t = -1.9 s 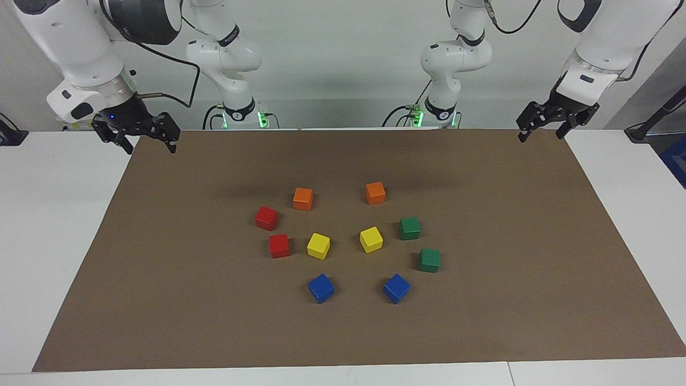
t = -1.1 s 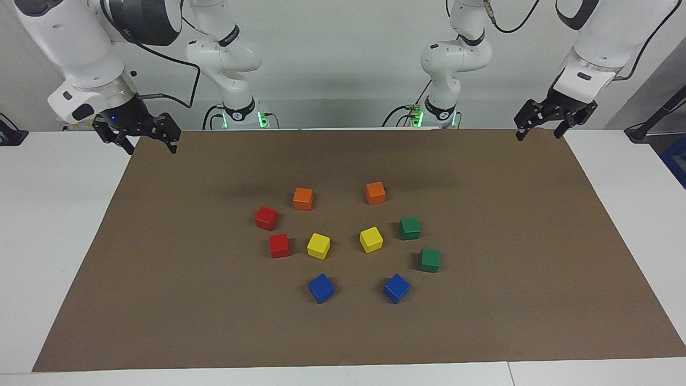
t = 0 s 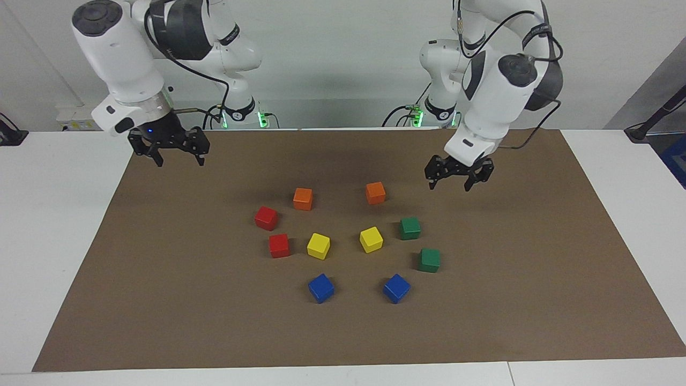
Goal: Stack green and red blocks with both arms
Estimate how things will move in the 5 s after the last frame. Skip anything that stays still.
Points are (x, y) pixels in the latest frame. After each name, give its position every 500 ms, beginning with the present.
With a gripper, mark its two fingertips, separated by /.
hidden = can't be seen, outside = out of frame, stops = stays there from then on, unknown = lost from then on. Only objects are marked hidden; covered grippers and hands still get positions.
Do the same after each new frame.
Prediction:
green block: (409, 228) (409, 228) (409, 228) (409, 228) (409, 228) (410, 229) (433, 226) (486, 219) (521, 213) (530, 212) (528, 213)
robot's left gripper: (435, 186)/(468, 187) (408, 211)/(438, 212) (396, 220)/(425, 221) (395, 227)/(423, 228) (393, 228)/(419, 229) (397, 229)/(413, 229) (419, 228)/(436, 227) (469, 218)/(486, 216) (519, 209)/(535, 208) (517, 210)/(532, 210) (514, 212)/(530, 211)
robot's right gripper: (160, 163)/(198, 162) (210, 188)/(244, 193) (230, 200)/(259, 209) (245, 205)/(272, 214) (247, 207)/(273, 217) (247, 208)/(273, 217) (248, 209)/(273, 218) (248, 210)/(274, 218) (249, 212)/(275, 220) (251, 214)/(276, 222) (254, 216)/(275, 223)

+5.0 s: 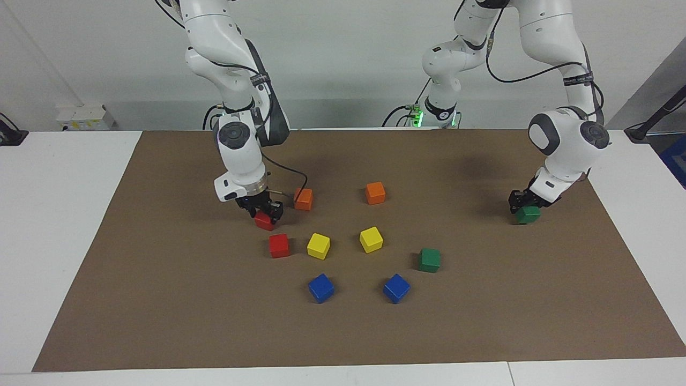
red block: (265, 219) (255, 220) (179, 229) (180, 233) (185, 236) stops
robot's left gripper: (514, 212)/(530, 212) (512, 214)/(528, 214) (513, 215)/(528, 214) (509, 213)/(535, 213) (524, 213)/(553, 214) (494, 222)/(527, 226) (432, 244)/(464, 250) (429, 257)/(461, 263) (427, 260)/(459, 266) (417, 259)/(448, 267) (417, 261)/(448, 269)
robot's right gripper: (254, 216)/(274, 223) (246, 220)/(262, 223) (171, 230)/(190, 229) (172, 234)/(190, 233) (176, 238)/(194, 236) (178, 242)/(196, 240) (179, 244)/(197, 241) (171, 243)/(202, 239) (173, 227)/(206, 224) (204, 225)/(239, 223) (244, 236)/(278, 236)

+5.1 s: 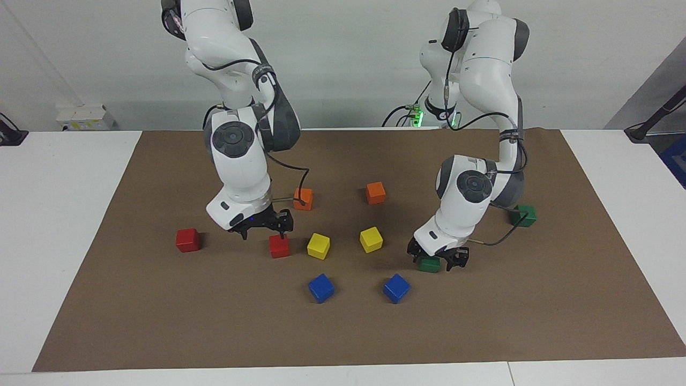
red block: (280, 246) (280, 246) (280, 246) (280, 246) (280, 246) (280, 246) (279, 246) (267, 241) (220, 220) (174, 203) (168, 216)
green block: (429, 261) (430, 262) (443, 259) (516, 215) (543, 191) (536, 198) (534, 203) stops
robot's left gripper: (417, 261)/(447, 268) (419, 261)/(441, 266) (434, 258)/(452, 262) (502, 212)/(522, 213) (532, 191)/(551, 192) (524, 199)/(542, 200) (523, 206)/(540, 206) (522, 211)/(538, 211) (522, 211)/(538, 211) (522, 211)/(538, 211) (516, 210)/(544, 210)
robot's right gripper: (247, 237)/(281, 237) (257, 243)/(290, 242) (259, 244)/(291, 241) (259, 244)/(291, 241) (260, 245)/(291, 241) (261, 246)/(292, 242) (263, 247)/(292, 244) (264, 246)/(282, 245) (208, 215)/(228, 214) (162, 202)/(181, 201) (161, 217)/(181, 216)

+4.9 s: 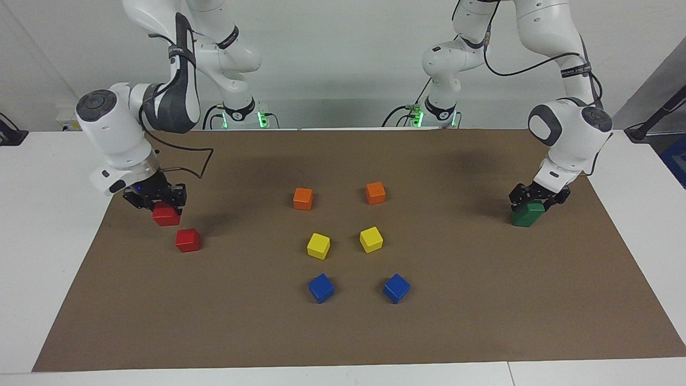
red block: (166, 213) (173, 226) (179, 229) stops
robot's left gripper: (516, 210)/(544, 210) (528, 203)/(557, 204) (539, 193)/(571, 194) (539, 175)/(571, 173) (539, 160)/(572, 158) (531, 145)/(566, 143) stops
robot's right gripper: (159, 214)/(179, 213) (166, 228)/(185, 227) (173, 230)/(192, 228) (174, 232)/(193, 230) (174, 232)/(193, 230) (173, 230)/(192, 229) (172, 232)/(191, 230) (172, 232)/(191, 231) (173, 232)/(192, 231) (173, 232)/(192, 231) (168, 231)/(197, 228)

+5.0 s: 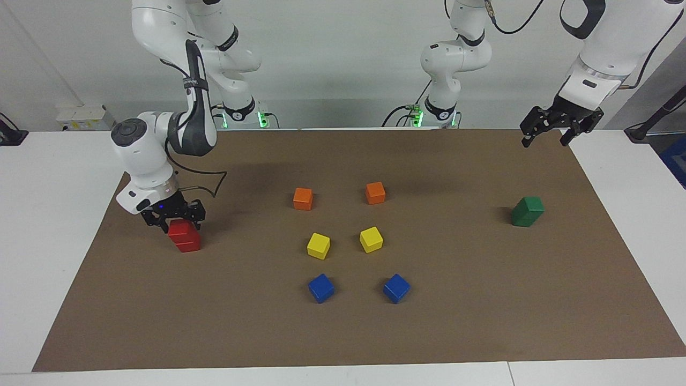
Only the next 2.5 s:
robot's right gripper: (168, 231)/(197, 228) (163, 230)/(196, 227) (154, 211)/(190, 207) (160, 167)/(197, 164) (159, 149)/(197, 146) (153, 153)/(192, 150)

